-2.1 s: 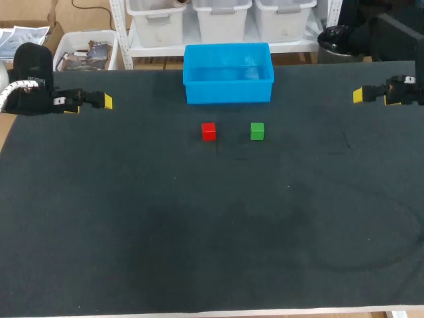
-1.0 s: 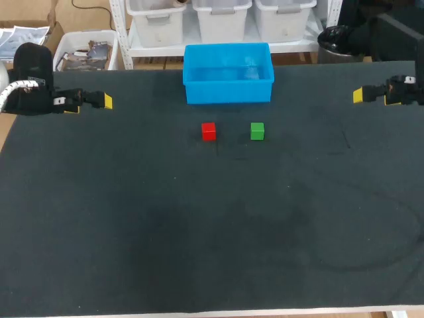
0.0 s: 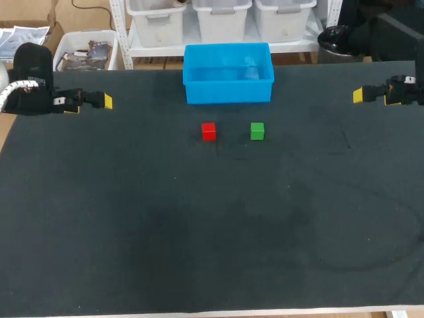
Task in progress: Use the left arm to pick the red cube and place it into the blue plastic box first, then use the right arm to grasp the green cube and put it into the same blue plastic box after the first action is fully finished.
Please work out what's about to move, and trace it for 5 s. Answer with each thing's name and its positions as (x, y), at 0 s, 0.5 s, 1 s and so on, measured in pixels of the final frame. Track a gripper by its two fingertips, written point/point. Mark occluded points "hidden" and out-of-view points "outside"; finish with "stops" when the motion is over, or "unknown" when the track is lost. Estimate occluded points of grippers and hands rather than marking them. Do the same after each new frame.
robot's left gripper: (77, 109)/(108, 105) (78, 109)/(110, 107) (107, 109)/(141, 108) (129, 114)/(168, 113) (151, 118)/(192, 116) (162, 112)/(203, 112) (163, 111)/(204, 112) (167, 112)/(207, 111) (171, 120)/(210, 116) (185, 121)/(223, 116) (186, 129)/(224, 126)

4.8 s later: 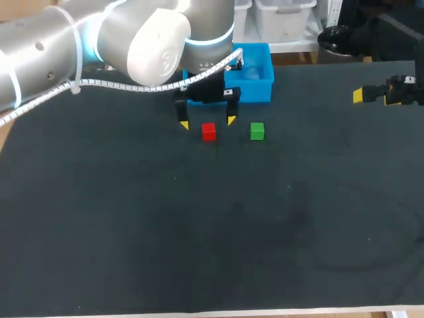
red cube: (209, 132) (209, 132) (209, 132) (209, 132) (209, 132) (206, 128) (205, 104) (206, 85) (207, 65) (209, 53) (209, 48)
robot's left gripper: (186, 126)/(224, 122) (184, 133)/(221, 130) (185, 137)/(221, 134) (186, 135)/(222, 133) (190, 137)/(217, 135) (198, 134)/(210, 133) (196, 110)/(209, 109) (198, 92)/(211, 90) (199, 70)/(212, 68) (203, 56)/(215, 53) (204, 56)/(215, 52)

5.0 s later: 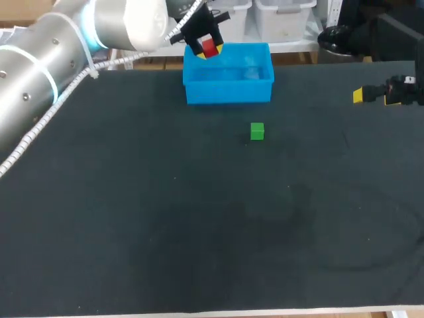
red cube: (209, 48) (209, 68) (208, 83) stops
robot's left gripper: (204, 56)/(215, 52) (206, 66)/(217, 61) (200, 69)/(224, 57) (194, 64)/(228, 55) (182, 67)/(217, 60) (169, 80)/(205, 77) (155, 94)/(190, 98) (147, 99)/(176, 111) (145, 103)/(169, 117) (143, 106)/(163, 123) (143, 104)/(163, 121)

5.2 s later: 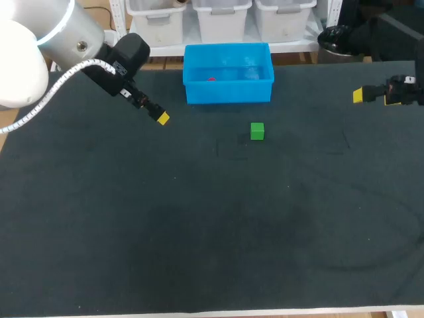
robot's left gripper: (143, 104)/(163, 121) (143, 104)/(163, 120) (164, 106)/(186, 124) (168, 112)/(188, 132) stops
robot's right gripper: (355, 98)/(385, 100) (355, 98)/(385, 100) (355, 98)/(385, 100) (355, 98)/(385, 100) (355, 98)/(385, 100) (312, 90)/(343, 94) (280, 82)/(313, 84) (260, 85)/(293, 85) (253, 98)/(287, 98) (249, 108)/(283, 104) (241, 108)/(277, 104)

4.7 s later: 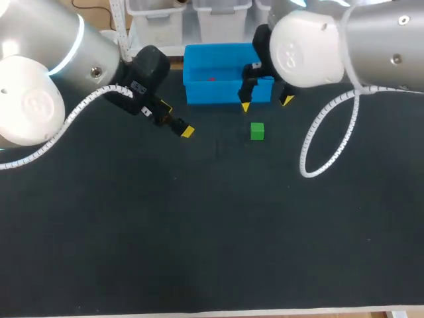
robot's right gripper: (246, 108)/(281, 103) (239, 109)/(276, 104) (234, 110)/(272, 107) (233, 110)/(271, 107) (234, 110)/(271, 107) (242, 118)/(279, 114) (240, 123)/(277, 118) (237, 130)/(273, 125) (242, 134)/(278, 130) (244, 136)/(279, 132) (245, 138)/(273, 134)

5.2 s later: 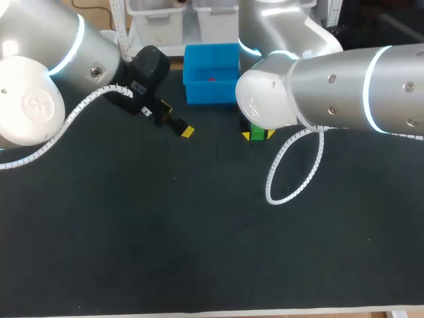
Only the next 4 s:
green cube: (257, 131) (262, 129) (267, 111) (273, 93) (270, 76) (265, 62) (261, 53) (258, 53) (255, 70)
robot's right gripper: (250, 138)/(268, 136) (256, 135)/(268, 134) (261, 122)/(273, 120) (266, 98)/(279, 96) (265, 81)/(277, 78) (258, 67)/(270, 63) (253, 57)/(264, 55) (250, 59)/(261, 57) (247, 61)/(258, 59)

